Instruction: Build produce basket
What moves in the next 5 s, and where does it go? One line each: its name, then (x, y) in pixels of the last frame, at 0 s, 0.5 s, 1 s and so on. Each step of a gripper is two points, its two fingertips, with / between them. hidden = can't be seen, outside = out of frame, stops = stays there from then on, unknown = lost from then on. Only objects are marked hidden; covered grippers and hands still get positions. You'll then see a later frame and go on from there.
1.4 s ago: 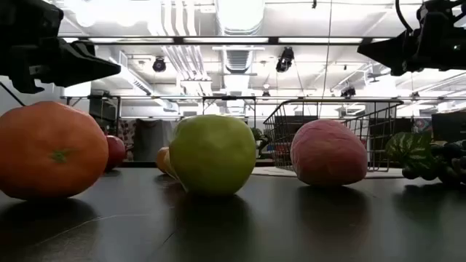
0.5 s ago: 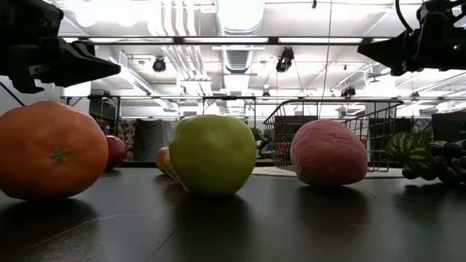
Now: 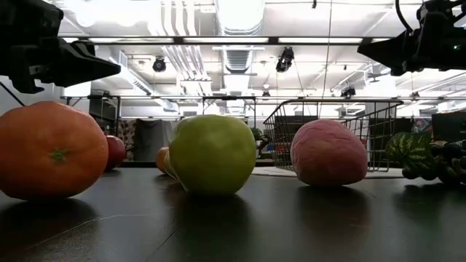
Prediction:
orange-yellow mango: (168, 160) (168, 160) (168, 160) (168, 160) (168, 160) (168, 160) (168, 160) (168, 160) (169, 160) (172, 160) (191, 135)
left gripper: (121, 67)/(120, 71) (120, 51)/(120, 56) (119, 36)/(119, 41) (128, 23)/(128, 28) (152, 16)/(152, 20) (176, 8)/(176, 12) (176, 54)/(178, 55) (170, 114)/(175, 111) (170, 148)/(181, 144) (173, 156)/(184, 152) (187, 127)/(193, 126)
right gripper: (358, 47)/(357, 52) (357, 51)/(356, 55) (357, 54)/(356, 58) (357, 55)/(357, 59) (358, 52)/(358, 56) (359, 49)/(359, 54) (358, 55)/(358, 59) (357, 63)/(357, 67) (356, 69)/(356, 74) stops

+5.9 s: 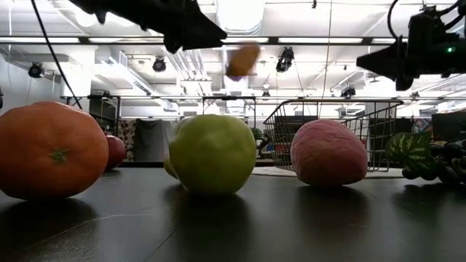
orange-yellow mango: (242, 60) (249, 121) (252, 157) (253, 158) (255, 158) (256, 158) stops
left gripper: (227, 35)/(223, 44) (235, 43)/(229, 52) (242, 62)/(235, 69) (248, 96)/(242, 102) (255, 131)/(250, 135) (253, 140)/(247, 145) (249, 144)/(242, 148) (246, 146)/(238, 150) (250, 125)/(244, 128) (256, 117)/(249, 125) (262, 125)/(252, 136)
right gripper: (357, 60)/(357, 65) (360, 39)/(360, 53) (360, 24)/(358, 41) (356, 26)/(354, 41) (352, 27)/(351, 41) (351, 30)/(350, 45) (350, 34)/(350, 49) (349, 37)/(350, 52) (343, 37)/(345, 52) (318, 35)/(323, 44) (311, 36)/(317, 41)

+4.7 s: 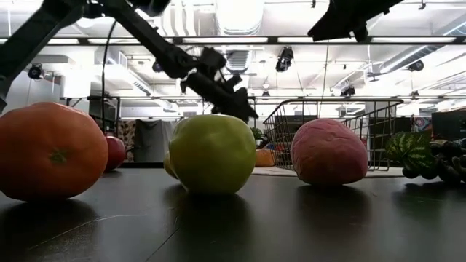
orange-yellow mango: (259, 158) (259, 158) (259, 156) (255, 156) (253, 157) (253, 157) (253, 157) (253, 157) (248, 156) (244, 151) hidden
left gripper: (258, 116)/(250, 127) (265, 131)/(253, 141) (262, 139)/(249, 147) (248, 145)/(233, 151) (245, 145)/(224, 152) (252, 141)/(227, 153) (257, 144)/(231, 156) (257, 149)/(233, 158) (249, 151)/(234, 157) (248, 143)/(235, 149) (244, 153)/(230, 157)
right gripper: (307, 34)/(313, 40) (313, 37)/(319, 42) (318, 40)/(325, 45) (321, 42)/(328, 48) (322, 43)/(328, 49) (323, 37)/(329, 44) (324, 32)/(330, 39) stops

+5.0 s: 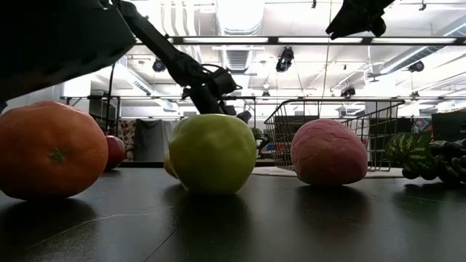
orange-yellow mango: hidden hidden (246, 68) (256, 31) (270, 10) (276, 15) (279, 26) (297, 65) (299, 105) (296, 128) (297, 139)
left gripper: (244, 153)/(230, 157) (245, 116)/(234, 120) (245, 79)/(239, 83) (255, 26)/(251, 30) (266, 5)/(263, 9) (271, 9)/(268, 13) (269, 14)/(266, 19) (259, 27)/(255, 35) (255, 27)/(250, 37) stops
right gripper: (325, 32)/(331, 39) (324, 30)/(328, 38) (322, 29)/(326, 37) (302, 11)/(306, 15) (286, 0)/(288, 5) (282, 2)/(282, 9) (282, 12)/(283, 20) (292, 52)/(299, 58) (291, 95)/(302, 98) (287, 120)/(303, 122) (288, 125)/(304, 127)

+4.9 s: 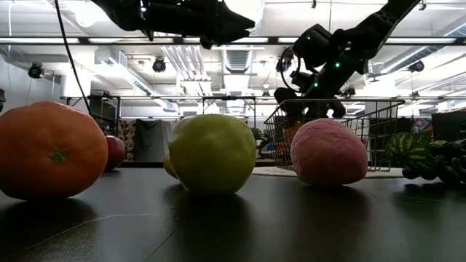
orange-yellow mango: (299, 135) (293, 155) stops
bunch of red grapes: hidden hidden hidden hidden hidden hidden hidden (220, 116) (247, 65) (280, 57) (306, 84)
left gripper: (256, 24)/(250, 33) (256, 24)/(250, 33) (229, 81)/(217, 85) (215, 123)/(197, 127) (213, 149)/(190, 154) (214, 153)/(192, 159) (210, 154)/(198, 157) (220, 105)/(215, 107) (247, 43)/(245, 46) (281, 36)/(279, 40) (307, 65)/(304, 68)
right gripper: (288, 127)/(304, 130) (285, 116)/(305, 119) (295, 59)/(303, 72) (297, 41)/(300, 57) (295, 47)/(298, 61) (295, 47)/(298, 61) (295, 47)/(298, 61) (301, 48)/(304, 63) (326, 24)/(324, 42) (340, 15)/(335, 33) (354, 12)/(346, 30)

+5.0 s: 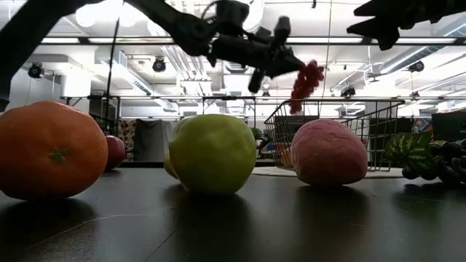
bunch of red grapes: (306, 84) (304, 111) (297, 124) (293, 138) (302, 151) hidden hidden hidden hidden hidden hidden
yellow pear: (184, 162) (184, 162) (184, 162) (184, 162) (184, 162) (184, 162) (184, 162) (184, 162) (184, 162) (184, 162) (172, 162)
left gripper: (307, 65)/(304, 68) (307, 92)/(304, 95) (301, 96)/(297, 101) (298, 98)/(294, 107) (306, 81)/(300, 93) (305, 39)/(302, 53) (266, 35)/(261, 47) (205, 76)/(210, 69) (185, 118)/(209, 106) (190, 146)/(216, 139) (191, 157)/(212, 153)
right gripper: (354, 12)/(346, 30) (360, 13)/(360, 17) (363, 12)/(360, 20) (368, 3)/(360, 21) (369, 1)/(360, 21) (366, 2)/(358, 21) (353, 11)/(351, 17) stops

